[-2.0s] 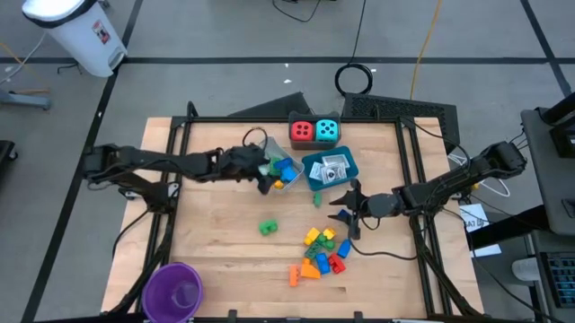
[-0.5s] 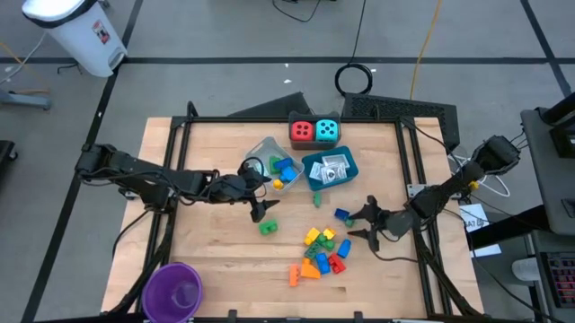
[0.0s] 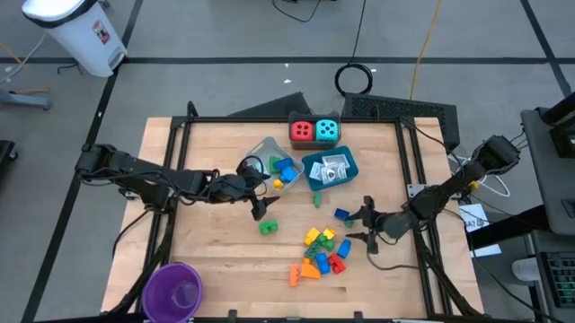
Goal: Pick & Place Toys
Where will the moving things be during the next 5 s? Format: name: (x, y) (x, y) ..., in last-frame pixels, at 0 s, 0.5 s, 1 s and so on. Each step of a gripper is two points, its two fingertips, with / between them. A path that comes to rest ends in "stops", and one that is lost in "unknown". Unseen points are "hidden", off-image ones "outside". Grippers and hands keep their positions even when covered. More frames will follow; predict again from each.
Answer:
dark blue block: (341, 214) (341, 214) (341, 214) (341, 214) (341, 214) (340, 215) (337, 216) (336, 216) (335, 216) (332, 216) (330, 217)
robot's right gripper: (346, 234)/(346, 221) (352, 225)/(354, 213) (349, 228)/(351, 216) (349, 228)/(350, 216) (349, 228)/(351, 214) (344, 225)/(347, 212) (343, 226)/(344, 218) (341, 226)/(342, 219) (341, 226)/(342, 220) (337, 227)/(338, 221) (331, 226)/(331, 219)

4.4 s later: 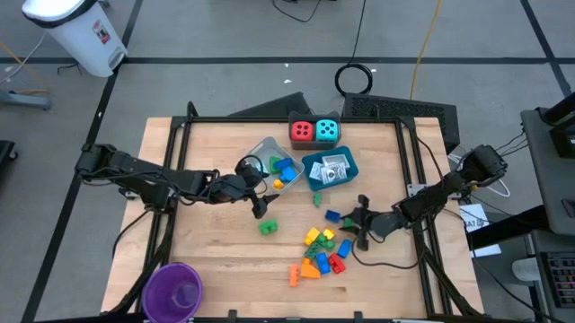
small green block: (349, 223) hidden hidden hidden hidden hidden hidden (325, 207) (324, 210) stops
robot's left gripper: (271, 175)/(280, 194) (272, 175)/(283, 193) (277, 178)/(288, 196) (279, 178)/(289, 195) (279, 179)/(289, 196) (279, 179)/(288, 196) (279, 179)/(288, 196) (279, 178)/(289, 195) (301, 191)/(304, 210) (324, 208)/(325, 222) (331, 219)/(331, 228)
robot's right gripper: (340, 227)/(340, 221) (331, 227)/(331, 220) (336, 224)/(338, 211) (336, 230)/(337, 217) (364, 234)/(365, 222) (370, 234)/(373, 223) (368, 231)/(370, 225) (329, 220)/(329, 213) (320, 216)/(320, 208) stops

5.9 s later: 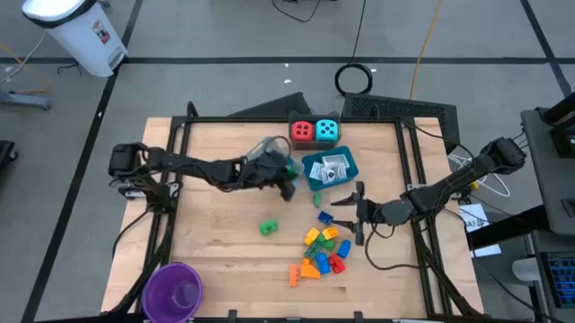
small green block: (291, 167) (274, 163) (272, 168) (271, 175) (271, 176) (271, 176) hidden hidden hidden hidden hidden
robot's left gripper: (297, 171)/(300, 174) (269, 158)/(281, 164) (278, 157)/(291, 168) (280, 154)/(294, 166) (281, 152)/(294, 165) (281, 155)/(294, 168) (284, 164)/(296, 177) stops
robot's right gripper: (330, 218)/(331, 204) (329, 218)/(330, 205) (333, 232)/(333, 218) (329, 242)/(328, 228) (326, 243)/(326, 230) (327, 238)/(326, 225) (335, 241)/(334, 226) (338, 239)/(338, 224) (337, 243)/(337, 228) (339, 242)/(338, 227) (339, 237)/(340, 223)

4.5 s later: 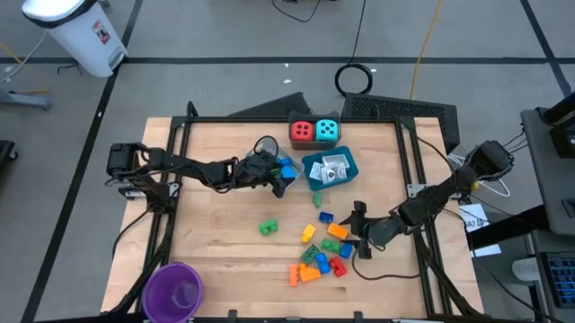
yellow-orange block: (338, 231) (338, 229) (337, 229) (332, 216) (326, 204) (324, 204) (323, 201) (299, 174) hidden hidden (261, 163)
robot's left gripper: (283, 165)/(295, 178) (283, 165)/(295, 178) (283, 165)/(295, 178) (298, 180)/(305, 194) (299, 190)/(305, 206) (320, 195)/(328, 211) (327, 200)/(330, 205) (296, 170)/(300, 174) (261, 152)/(268, 155) (267, 162)/(281, 174) (270, 212)/(278, 229)
robot's right gripper: (340, 241)/(339, 226) (339, 237)/(340, 222) (340, 233)/(340, 228) (332, 215)/(333, 208) (328, 205)/(330, 199) (325, 206)/(326, 200) stops

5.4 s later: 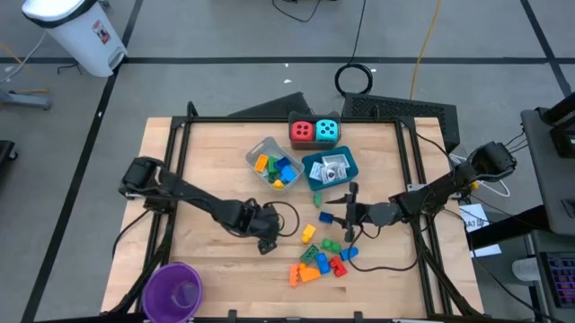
green notched block: hidden hidden (275, 190) hidden hidden hidden hidden (271, 169) stops
blue rounded block: (349, 254) (349, 254) (349, 254) (349, 254) (349, 254) (349, 254) (349, 254) (349, 254) (349, 254) (348, 254) (336, 225)
robot's left gripper: (265, 218)/(273, 236) (266, 220)/(271, 231) (275, 189)/(280, 198) (271, 158)/(277, 164) (267, 160)/(282, 172) (279, 169)/(287, 182) (286, 194)/(290, 214) (284, 190)/(287, 208) (285, 185)/(289, 203) (284, 185)/(289, 200) (304, 192)/(308, 206)
robot's right gripper: (324, 214)/(325, 204) (324, 214)/(325, 203) (324, 214)/(325, 203) (324, 214)/(326, 203) (325, 214)/(326, 203) (325, 214)/(326, 204) (325, 232)/(324, 221) (350, 272)/(342, 254) (350, 263)/(346, 247) (349, 259)/(347, 253) (335, 225)/(335, 218)

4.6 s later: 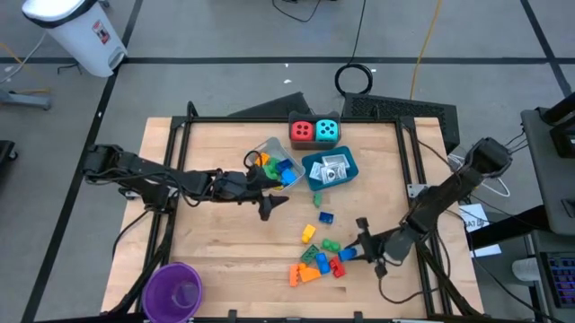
blue rounded block: (348, 254) (333, 218) (330, 212) (319, 198) (282, 157) (275, 155) stops
robot's left gripper: (284, 185)/(289, 199) (311, 196)/(314, 211) (333, 203)/(337, 215) (327, 196)/(328, 202) (278, 157)/(283, 160) (265, 156)/(281, 164) (272, 156)/(284, 162) stops
robot's right gripper: (348, 257)/(346, 252) (333, 221)/(333, 215) (329, 215)/(330, 209) (329, 217)/(331, 207) (333, 223)/(335, 210) (333, 223)/(335, 210) (333, 223)/(335, 210) (333, 224)/(335, 212) (333, 226)/(335, 214) (331, 220)/(334, 207) (330, 229)/(333, 211)

